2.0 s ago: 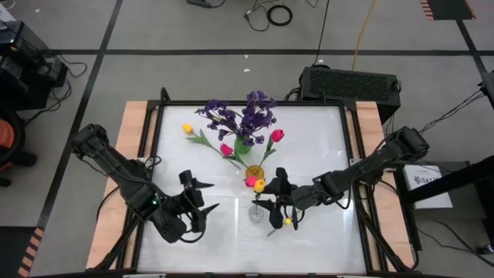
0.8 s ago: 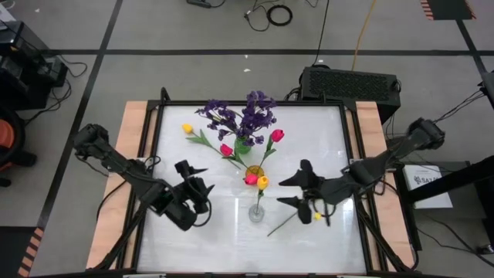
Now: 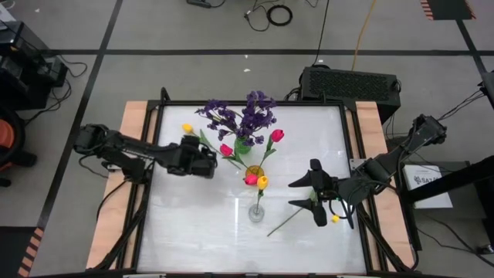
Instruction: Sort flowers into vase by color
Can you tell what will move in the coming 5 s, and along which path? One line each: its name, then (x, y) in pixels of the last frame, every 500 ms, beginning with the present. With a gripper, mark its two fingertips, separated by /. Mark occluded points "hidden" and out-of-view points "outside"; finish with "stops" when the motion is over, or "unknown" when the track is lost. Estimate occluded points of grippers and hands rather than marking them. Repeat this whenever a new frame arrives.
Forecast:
yellow tulip: (208, 144) (208, 144) (208, 144) (208, 144) (203, 146) (194, 149) (190, 167) (194, 208) (193, 200) (201, 186) (224, 192)
robot's left gripper: (193, 145)/(203, 147) (198, 144)/(207, 143) (200, 144)/(209, 142) (200, 144)/(209, 142) (198, 143)/(201, 143) (192, 145)/(192, 145) (187, 157)/(188, 157) (195, 204)/(195, 204) (195, 203)/(195, 203) (194, 186)/(194, 186) (220, 194)/(220, 194)
robot's right gripper: (289, 202)/(289, 187) (290, 202)/(289, 187) (291, 201)/(290, 185) (291, 201)/(290, 186) (291, 201)/(290, 186) (291, 201)/(290, 186) (291, 201)/(290, 186) (286, 205)/(285, 189) (278, 215)/(275, 198) (273, 222)/(268, 203) (269, 217)/(266, 198)

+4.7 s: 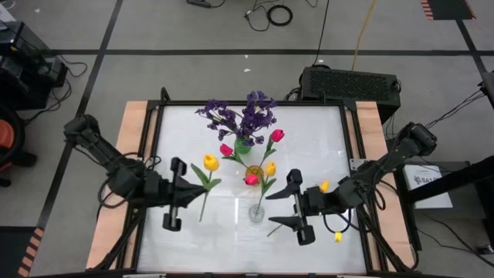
yellow tulip: (207, 181) (235, 198) (258, 212) (265, 212) (269, 213) (273, 216) (270, 221) (267, 224) (263, 222) (259, 221) (259, 220)
robot's left gripper: (206, 190)/(206, 190) (230, 205)/(230, 205) (255, 222)/(255, 222) (260, 219)/(260, 219) (261, 219)/(261, 219) (243, 209)/(246, 227) (240, 202)/(245, 226) (245, 209)/(247, 234) (253, 208)/(254, 233) (258, 203)/(260, 227) (260, 206)/(261, 219)
robot's right gripper: (269, 219)/(266, 200) (269, 217)/(266, 198) (269, 218)/(266, 199) (256, 228)/(254, 209) (255, 219)/(254, 212) (260, 217)/(260, 217) (262, 218)/(262, 218) (261, 220)/(261, 219) (255, 218)/(255, 217) (253, 214)/(253, 213) (253, 214)/(253, 213)

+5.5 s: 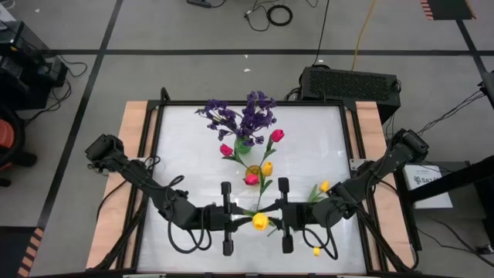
yellow tulip: (259, 219) (243, 238) (241, 216) (245, 211) (250, 209) (251, 210) (248, 215) (245, 219) stops
robot's left gripper: (261, 216)/(261, 216) (250, 235)/(250, 237) (251, 216)/(251, 217) (252, 213)/(252, 214) (256, 208)/(256, 210) (260, 208)/(259, 213) (255, 209)/(254, 223) (240, 211)/(236, 230) (226, 213)/(223, 233) (223, 223)/(219, 242) (223, 223)/(219, 242)
robot's right gripper: (253, 215)/(253, 213) (276, 231)/(273, 216) (287, 236)/(284, 221) (287, 235)/(284, 222) (287, 236)/(284, 222) (287, 235)/(284, 221) (288, 223)/(287, 210) (296, 223)/(296, 211) (308, 215)/(309, 206) (305, 210)/(303, 201) (304, 210)/(303, 204)

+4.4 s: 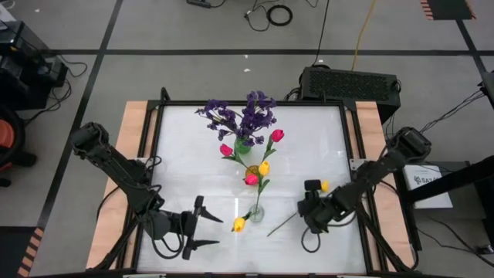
yellow tulip: (303, 205) (304, 208) (306, 211) (309, 219) (312, 234) (305, 225) (296, 210) (293, 207) stops
robot's left gripper: (223, 223)/(219, 242) (223, 223)/(219, 242) (223, 223)/(219, 243) (225, 222)/(221, 245) (229, 220)/(228, 244) (245, 224)/(241, 248) (253, 197)/(254, 219) (255, 198)/(254, 220) (256, 209)/(256, 218) (256, 211)/(255, 214) (254, 205)/(254, 214)
robot's right gripper: (305, 211)/(304, 202) (304, 211)/(303, 204) (305, 209)/(304, 209) (312, 217)/(312, 217) (310, 239)/(310, 239) (304, 226)/(304, 226) (295, 208)/(295, 208) (292, 206)/(292, 206) stops

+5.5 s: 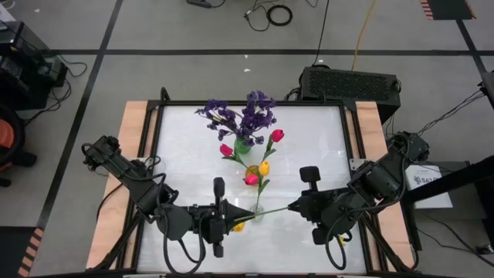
yellow tulip: (291, 208) (290, 208) (290, 208) (280, 207) (264, 202) (273, 198) (303, 192) (305, 193) (313, 189) (316, 187) (322, 184)
robot's left gripper: (254, 214)/(254, 215) (255, 216)/(254, 223) (255, 216)/(255, 223) (254, 217)/(254, 219) (224, 200)/(224, 202) (212, 196)/(212, 196) (236, 201)/(236, 202) (240, 199)/(240, 200) (251, 195)/(251, 195) (253, 192)/(254, 194) (235, 180)/(242, 203)
robot's right gripper: (289, 207)/(289, 206) (289, 207)/(289, 207) (289, 207)/(289, 207) (290, 211)/(289, 206) (309, 207)/(309, 190) (293, 205)/(296, 189) (299, 208)/(298, 188) (311, 206)/(309, 190) (309, 198)/(308, 185) (309, 191)/(309, 190) (310, 181)/(310, 181)

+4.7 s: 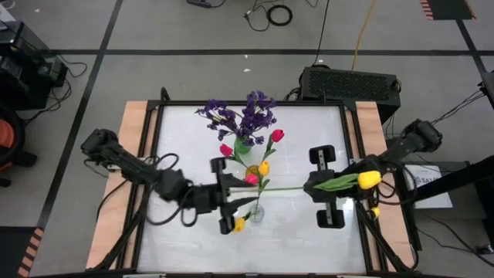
yellow tulip: (316, 186) (325, 183) (310, 189) (296, 194) (281, 200) (279, 201) (277, 202) (276, 203) stops
robot's left gripper: (257, 189)/(258, 199) (225, 188)/(232, 211) (222, 203)/(225, 222) (228, 217)/(229, 234) (230, 219)/(232, 236) (230, 219)/(232, 236) (230, 218)/(232, 235) (230, 218)/(232, 235) (230, 216)/(232, 233) (230, 215)/(231, 232) (216, 188)/(217, 205)
robot's right gripper: (306, 189)/(305, 188) (309, 187)/(309, 187) (294, 197)/(294, 197) (276, 205)/(276, 205) (269, 201)/(269, 201) (273, 203)/(273, 203) (268, 204)/(268, 204) (268, 206)/(268, 205) (268, 213)/(268, 202) (290, 218)/(286, 196) (312, 195)/(310, 180)

